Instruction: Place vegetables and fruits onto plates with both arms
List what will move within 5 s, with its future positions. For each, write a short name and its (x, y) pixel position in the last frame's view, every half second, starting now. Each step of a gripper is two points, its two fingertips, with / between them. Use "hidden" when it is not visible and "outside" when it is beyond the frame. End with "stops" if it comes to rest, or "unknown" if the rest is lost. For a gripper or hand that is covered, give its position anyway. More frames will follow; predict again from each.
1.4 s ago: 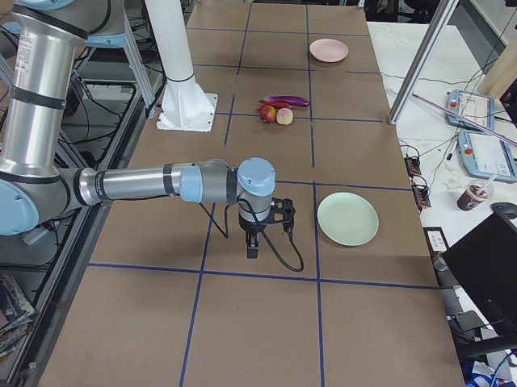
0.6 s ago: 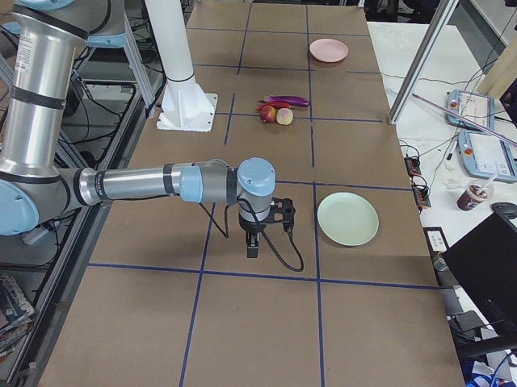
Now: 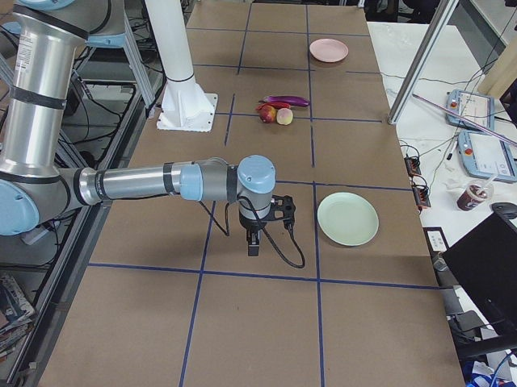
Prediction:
pale peach: (284, 116) (284, 116) (284, 116) (284, 116) (284, 116) (284, 116) (284, 116) (284, 116) (284, 116) (285, 116) (299, 130)
robot's right gripper: (252, 224)/(253, 251) (252, 224)/(253, 251) (253, 222)/(254, 248) (271, 201)/(273, 226) (284, 158)/(285, 179) (285, 124)/(284, 140) (286, 104)/(283, 118) (292, 104)/(287, 117) (292, 108)/(285, 120) (287, 110)/(281, 122) (286, 111)/(280, 122)

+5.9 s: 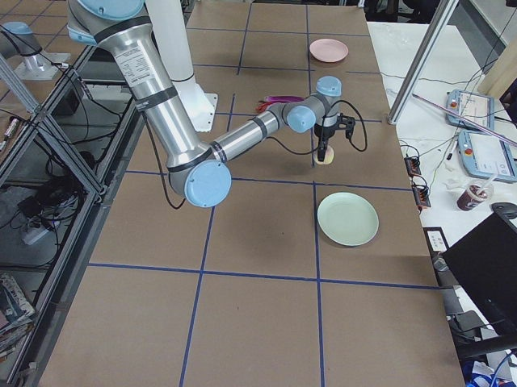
pale peach: (324, 155) (331, 184) (338, 213) (340, 228) stops
purple eggplant: (287, 101) (287, 101) (287, 101) (287, 101) (287, 101) (288, 100) (291, 98) (294, 96) (316, 71) (328, 55) (333, 45)
robot's left gripper: outside outside/(287, 5) (294, 18)/(292, 23) (290, 52)/(289, 59) (294, 77)/(294, 86) (296, 92)/(296, 101) (294, 98)/(294, 105) (301, 95)/(301, 99) (324, 69)/(325, 72) (336, 49)/(338, 53) (340, 38)/(341, 42)
robot's right gripper: (322, 148)/(320, 161) (335, 193)/(336, 207) (337, 217)/(339, 232) (345, 209)/(349, 230) (340, 168)/(341, 188) (310, 132)/(307, 151) (291, 118)/(287, 136) (277, 108)/(269, 124) (270, 101)/(261, 116) stops

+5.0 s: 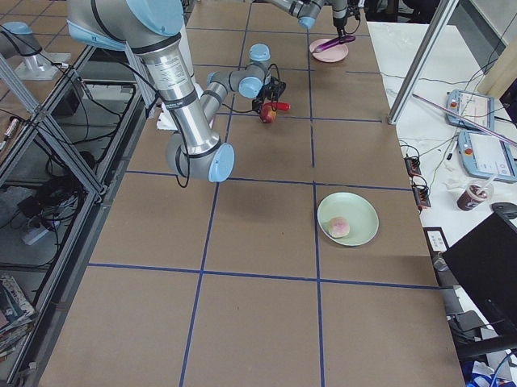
red pomegranate: (267, 114) (267, 114) (272, 114) (281, 115) (290, 118) (311, 149) (332, 180) (348, 203) (348, 206) stops
red chili pepper: (275, 106) (275, 106) (275, 106) (275, 106) (275, 106) (275, 106) (275, 106) (275, 106) (275, 106) (276, 106) (292, 90)
robot's left gripper: (340, 38)/(341, 42) (340, 32)/(342, 42) (341, 31)/(343, 42) (342, 32)/(344, 42) (328, 48)/(330, 54) (304, 76)/(305, 82) (289, 94)/(289, 102) (285, 100)/(283, 109) (284, 101)/(282, 110) (281, 105)/(280, 111) (304, 88)/(304, 91)
robot's right gripper: (268, 101)/(259, 114) (270, 102)/(261, 114) (272, 106)/(263, 118) (274, 107)/(266, 117) (296, 112)/(288, 123) (328, 144)/(323, 157) (346, 183)/(342, 196) (349, 197)/(346, 210) (349, 201)/(347, 215) (350, 195)/(348, 211) (344, 175)/(342, 193)

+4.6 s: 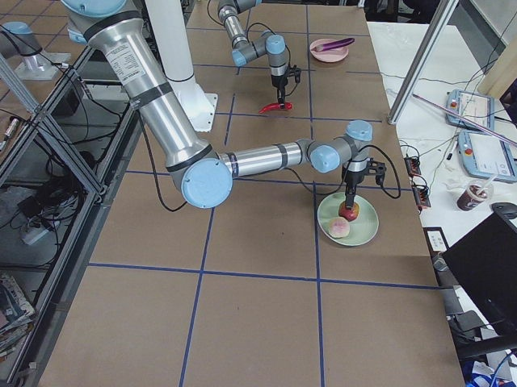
red chili pepper: (276, 106) (297, 84) (318, 62) (334, 45) (328, 51) stops
robot's left gripper: (284, 105)/(283, 108) (312, 79)/(313, 82) (337, 45)/(338, 48) (339, 44)/(339, 47) (335, 42)/(337, 50) (329, 24)/(329, 30) (321, 5)/(318, 11) outside outside outside outside
robot's right gripper: (349, 192)/(348, 208) (339, 171)/(337, 189) (323, 162)/(321, 182) (312, 157)/(310, 177) (307, 158)/(305, 179) (301, 176)/(298, 198) (284, 210)/(283, 235) (262, 226)/(261, 252) (253, 234)/(253, 262) (249, 239)/(247, 267) (244, 244)/(242, 272)

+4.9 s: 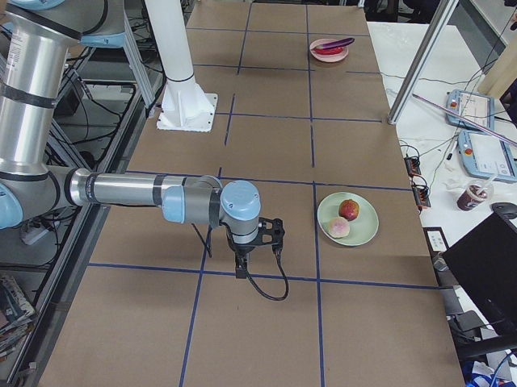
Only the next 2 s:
robot's right gripper: (245, 244)/(243, 272) (242, 243)/(241, 272) (247, 238)/(244, 266) (252, 227)/(248, 254) (250, 227)/(249, 253)

